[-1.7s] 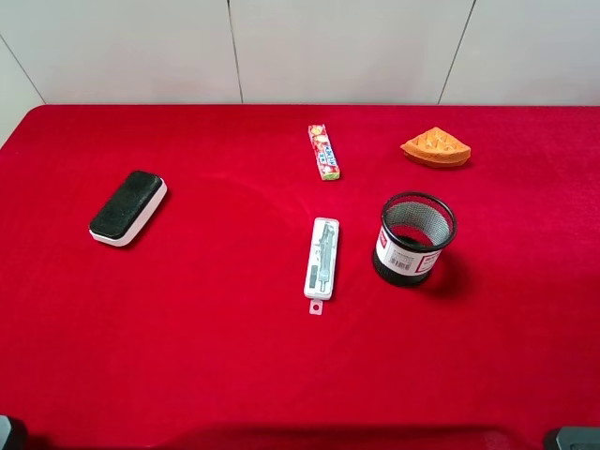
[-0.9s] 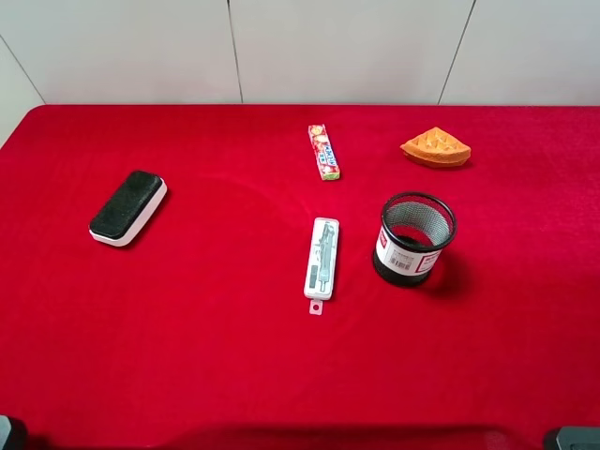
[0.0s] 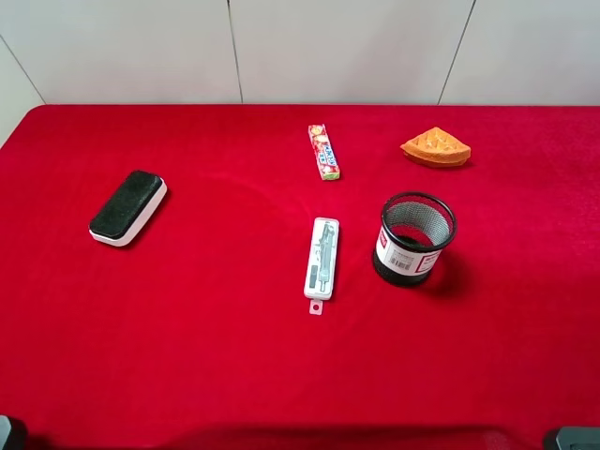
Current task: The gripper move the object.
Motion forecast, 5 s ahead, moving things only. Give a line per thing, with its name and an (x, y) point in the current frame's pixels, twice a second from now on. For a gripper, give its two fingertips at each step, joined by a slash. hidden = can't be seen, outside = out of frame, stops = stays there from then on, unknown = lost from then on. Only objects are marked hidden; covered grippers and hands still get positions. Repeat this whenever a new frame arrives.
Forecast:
orange waffle wedge: (436, 147) (436, 147) (436, 147) (436, 147) (436, 147) (436, 147) (435, 148) (434, 148) (433, 149) (445, 131) (424, 123)
black robot gripper: outside outside (505, 116)/(577, 93) (467, 133)/(523, 110) (444, 151)/(491, 130) (434, 160)/(479, 141) (427, 162)/(471, 142) (421, 162)/(462, 142) (415, 163)/(453, 142) (425, 146)/(464, 123) (403, 139)/(443, 114)

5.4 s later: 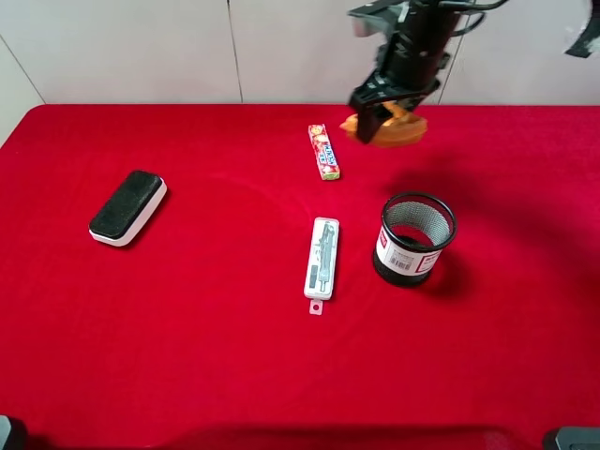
orange waffle wedge: (384, 126) (287, 133) (219, 156) (214, 195) (206, 205) (198, 207) (192, 207) stops
black robot gripper: (364, 142)/(403, 114) (268, 155)/(308, 123) (201, 179)/(236, 146) (192, 218)/(225, 185) (184, 227)/(216, 194) (176, 228)/(209, 196) (169, 227)/(203, 195) (163, 226)/(206, 189) (159, 221)/(211, 179) (158, 212)/(210, 170) (163, 198)/(216, 153)

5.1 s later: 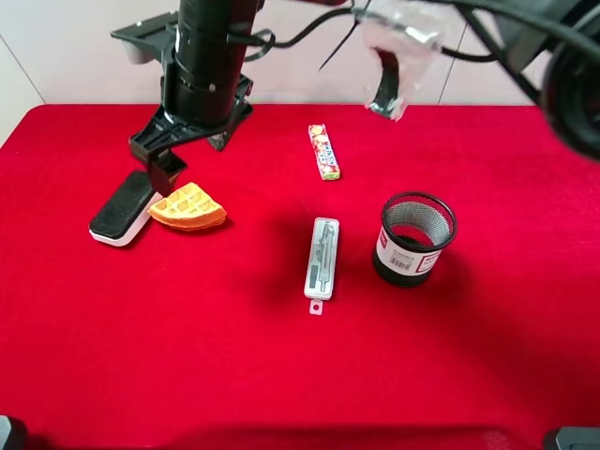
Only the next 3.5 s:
black robot gripper: (165, 194)/(218, 149) (175, 160)/(233, 110) outside outside (528, 166)/(597, 139) outside outside outside

